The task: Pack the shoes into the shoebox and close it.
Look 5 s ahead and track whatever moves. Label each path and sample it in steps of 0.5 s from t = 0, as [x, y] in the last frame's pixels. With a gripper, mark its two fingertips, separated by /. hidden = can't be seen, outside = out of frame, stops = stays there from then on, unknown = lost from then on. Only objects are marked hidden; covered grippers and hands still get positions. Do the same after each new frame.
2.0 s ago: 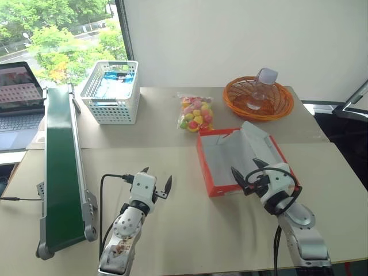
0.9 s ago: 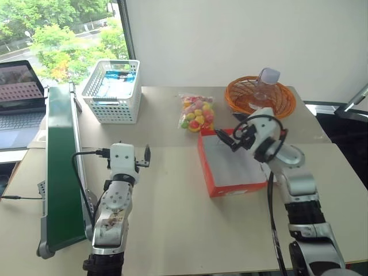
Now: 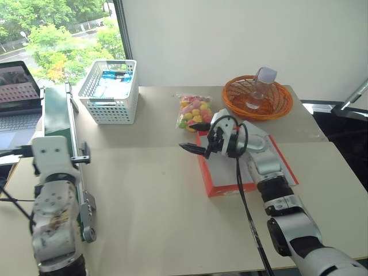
cream shoe with bow: hidden hidden hidden hidden [48, 94] [49, 107] [49, 126] [51, 143] [56, 154] [94, 108] [162, 97]
left gripper: [43, 142]/[85, 142] [37, 152]/[74, 149] [30, 161]/[64, 156] [33, 160]/[67, 154] [33, 161]/[68, 155] [29, 162]/[62, 157] [26, 161]/[59, 159] [31, 161]/[60, 161] [46, 161]/[68, 165] [79, 118]/[104, 122] [146, 109]/[166, 113]
right gripper: [179, 144]/[189, 126] [177, 144]/[186, 126] [174, 144]/[184, 125] [176, 144]/[185, 125] [177, 143]/[187, 125] [174, 145]/[182, 125] [170, 149]/[176, 128] [172, 151]/[178, 130] [173, 150]/[180, 129] [179, 133]/[190, 119] [197, 94]/[201, 93]

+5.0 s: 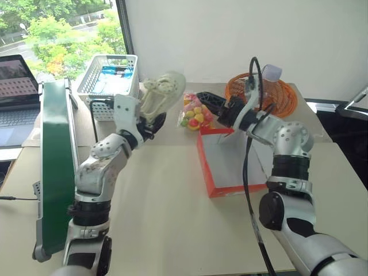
red shoebox: [237, 162] [237, 162] [237, 162] [237, 162] [237, 162] [239, 162] [243, 163] [250, 168] [253, 168] [250, 168] [250, 168]
cream shoe with bow: [162, 97] [188, 106] [201, 112] [216, 119] [231, 127] [240, 148] [245, 155] [251, 164] [255, 166] [248, 166] [248, 166]
left gripper: [146, 109]/[166, 113] [171, 117]/[190, 122] [172, 126]/[189, 135] [171, 136]/[188, 149] [170, 147]/[186, 163] [175, 148]/[190, 167] [174, 150]/[189, 169] [174, 152]/[190, 170] [176, 155]/[192, 173] [166, 154]/[183, 171] [116, 141]/[141, 153]
right gripper: [197, 94]/[201, 93] [200, 99]/[202, 97] [212, 103]/[215, 101] [225, 107]/[229, 105] [239, 112]/[244, 109] [241, 134]/[246, 130] [244, 141]/[248, 136] [247, 150]/[250, 144] [244, 158]/[248, 150] [243, 139]/[252, 110] [196, 138]/[206, 123]

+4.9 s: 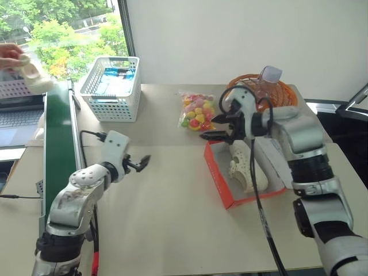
cream shoe with bow: [35, 76] [47, 94] [51, 109] [50, 129] [53, 149] [52, 151] [60, 132] [129, 115] [191, 106] [198, 111] [196, 117]
left gripper: [129, 140]/[151, 155] [66, 142]/[103, 145] [30, 155]/[66, 153] [16, 149]/[52, 148] [30, 151]/[65, 151] [44, 149]/[61, 151] [56, 135]/[73, 137] [123, 121]/[137, 123] [186, 114]/[197, 115] [194, 118]/[205, 119] [193, 124]/[205, 128]
right gripper: [200, 135]/[210, 120] [180, 152]/[187, 134] [170, 158]/[175, 139] [174, 156]/[181, 137] [177, 152]/[186, 135] [179, 152]/[187, 135] [178, 145]/[187, 131] [190, 119]/[196, 113] [200, 98]/[204, 98] [202, 101]/[206, 101] [203, 104]/[206, 103]

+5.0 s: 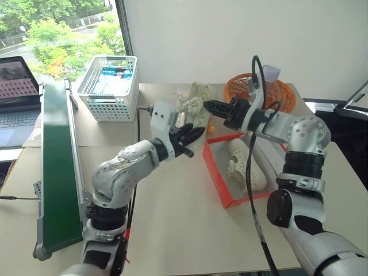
red shoebox: [248, 168] [248, 168] [248, 168] [248, 168] [248, 170] [247, 171] [241, 176] [232, 179] [246, 181] [253, 181] [257, 180]
cream shoe with bow: [247, 166] [247, 166] [247, 166] [247, 166] [248, 167] [248, 168] [241, 175] [229, 178] [248, 179] [257, 177] [259, 173]
cream shoe with bow: [196, 117] [222, 123] [234, 143] [235, 158] [233, 166] [231, 173] [221, 179] [209, 176] [231, 185] [243, 189] [247, 189]
left gripper: [193, 124]/[205, 128] [167, 125]/[180, 131] [157, 131]/[170, 140] [162, 141]/[172, 153] [166, 145]/[176, 158] [168, 148]/[178, 162] [168, 148]/[177, 161] [167, 147]/[177, 161] [167, 147]/[177, 162] [169, 147]/[179, 162] [175, 149]/[184, 164]
right gripper: [203, 104]/[206, 103] [230, 107]/[233, 108] [240, 124]/[243, 126] [238, 141]/[241, 142] [231, 150]/[234, 151] [225, 158]/[229, 159] [218, 162]/[222, 164] [211, 160]/[214, 162] [231, 168]/[234, 165] [235, 171]/[238, 167] [238, 165]/[246, 154]

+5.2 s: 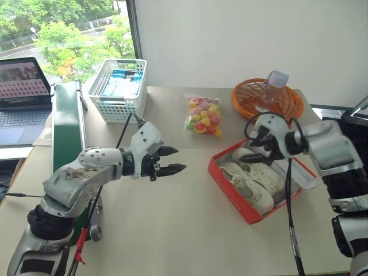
red shoebox: [257, 179] [259, 180] [257, 179] [254, 177] [253, 175] [253, 171] [253, 166] [250, 166] [246, 168] [240, 170] [232, 179]
cream shoe with bow: [258, 171] [260, 172] [258, 171] [255, 170] [253, 168] [251, 164] [249, 160] [246, 160] [239, 169] [236, 171] hidden
cream shoe with bow: [246, 187] [248, 189] [247, 187] [244, 186] [243, 184] [244, 181] [244, 178] [237, 176] [224, 184] [219, 185] hidden
left gripper: [178, 151]/[187, 166] [192, 154]/[198, 171] [202, 154]/[204, 172] [194, 149]/[197, 167] [187, 147]/[192, 164] [185, 146]/[190, 163] [184, 145]/[189, 162] [183, 144]/[188, 162] [183, 144]/[188, 161] [181, 144]/[186, 161] [176, 145]/[181, 162]
right gripper: [239, 159]/[250, 144] [272, 158]/[282, 149] [308, 192]/[311, 192] [307, 206]/[309, 206] [296, 192]/[298, 191] [292, 175]/[295, 174] [289, 157]/[291, 156] [288, 157]/[290, 155] [277, 172]/[280, 170] [262, 163]/[264, 161] [225, 148]/[227, 146]

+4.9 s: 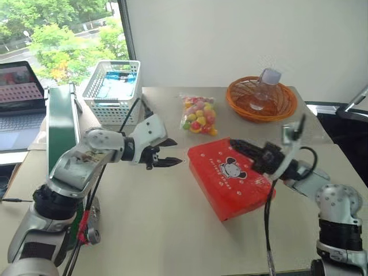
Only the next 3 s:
left gripper: [177, 144]/[182, 161] [170, 150]/[176, 166] [169, 154]/[176, 170] [171, 166]/[178, 184] [175, 172]/[184, 197] [174, 172]/[187, 195] [173, 171]/[188, 192]
right gripper: [229, 142]/[232, 140] [208, 172]/[209, 171] [212, 177]/[213, 174] [245, 183]/[251, 165] [272, 184]/[283, 166] [279, 179]/[297, 164] [275, 186]/[294, 177]

